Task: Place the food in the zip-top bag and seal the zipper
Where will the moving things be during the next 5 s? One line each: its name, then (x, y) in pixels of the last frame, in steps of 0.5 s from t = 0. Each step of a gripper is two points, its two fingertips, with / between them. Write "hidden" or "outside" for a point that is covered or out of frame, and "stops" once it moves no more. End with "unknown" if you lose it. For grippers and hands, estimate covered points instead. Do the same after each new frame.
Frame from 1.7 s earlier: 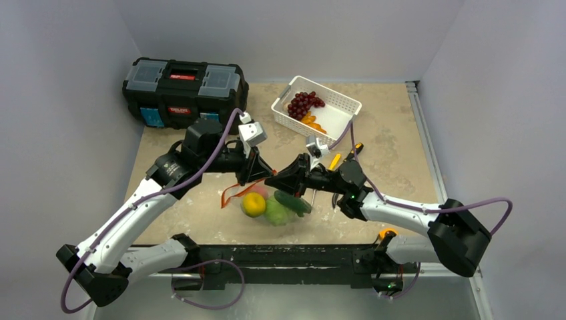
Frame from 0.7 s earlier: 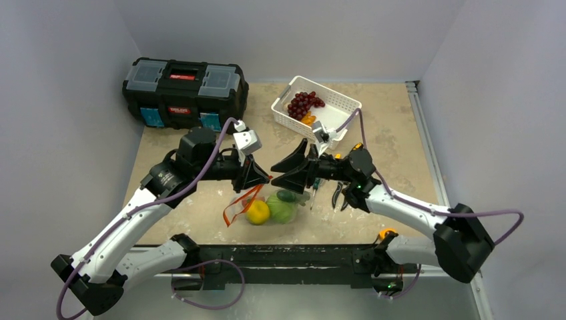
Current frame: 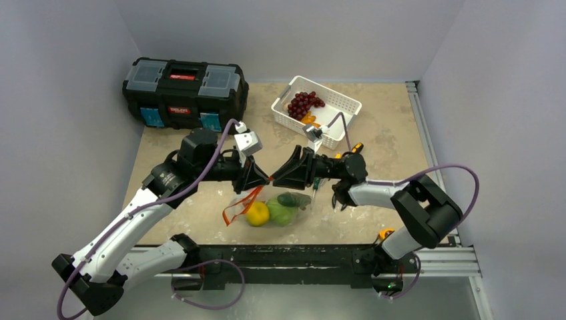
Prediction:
robot's right gripper: (273, 182)/(270, 177) (277, 169)/(274, 164) (270, 173)/(268, 170) (272, 173)/(270, 169) (268, 177)/(267, 174) (268, 180)/(268, 179) (279, 171)/(279, 170) (282, 172)/(281, 162) (269, 193)/(269, 188) (268, 185)/(268, 184) (268, 185)/(268, 177)

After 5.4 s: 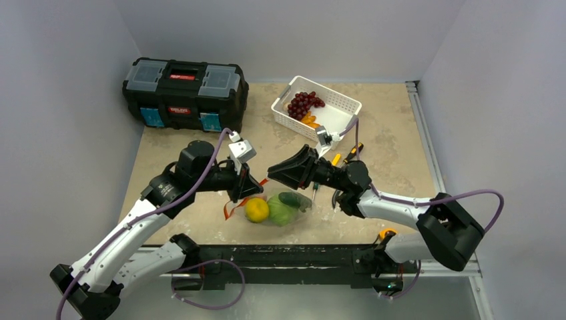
robot's left gripper: (262, 188)/(263, 189) (263, 187)/(263, 187) (263, 187)/(264, 187) (263, 186)/(264, 187) (263, 179)/(271, 192) (270, 172)/(273, 175) (272, 173)/(273, 174) (266, 179)/(267, 181) (260, 185)/(261, 187) stops
robot's right gripper: (268, 173)/(268, 169) (268, 170)/(268, 168) (269, 168)/(269, 166) (269, 169)/(269, 168) (268, 167)/(268, 166) (268, 166)/(268, 165) (270, 165)/(270, 164) (270, 167)/(270, 166) (260, 178)/(261, 169) (258, 183)/(258, 179) (262, 174)/(262, 173)

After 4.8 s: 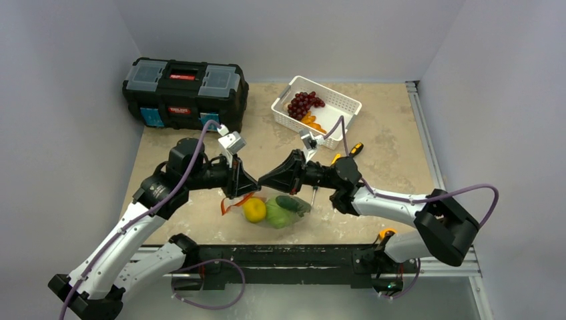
clear zip-top bag with food: (267, 208) (264, 203) (257, 205) (257, 208) (256, 210) (256, 210) (254, 203) (260, 188) (256, 180) (247, 176) (238, 171)
robot's left gripper: (260, 185)/(261, 186) (258, 183)/(259, 185) (246, 193)/(247, 195) (243, 200)/(244, 201) (245, 198)/(246, 200) (246, 195)/(247, 196) (242, 187)/(243, 188) (233, 181)/(235, 182) (228, 180)/(230, 182) (185, 170)/(206, 179) (143, 179)/(170, 184)
robot's right gripper: (259, 180)/(259, 179) (267, 168)/(268, 168) (282, 162)/(282, 161) (268, 163)/(273, 143) (261, 191)/(257, 169) (253, 194)/(250, 185) (249, 181)/(249, 179) (266, 153)/(267, 152) (265, 154)/(266, 153) (253, 145)/(254, 144) (231, 141)/(234, 138)

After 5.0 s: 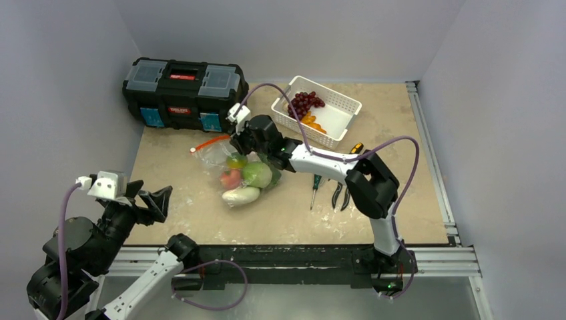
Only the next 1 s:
robot's left gripper: (143, 180)/(170, 185) (144, 183)/(171, 187) (121, 183)/(154, 186)
robot's right gripper: (231, 141)/(234, 138) (237, 130)/(260, 111) (321, 125)/(355, 118)

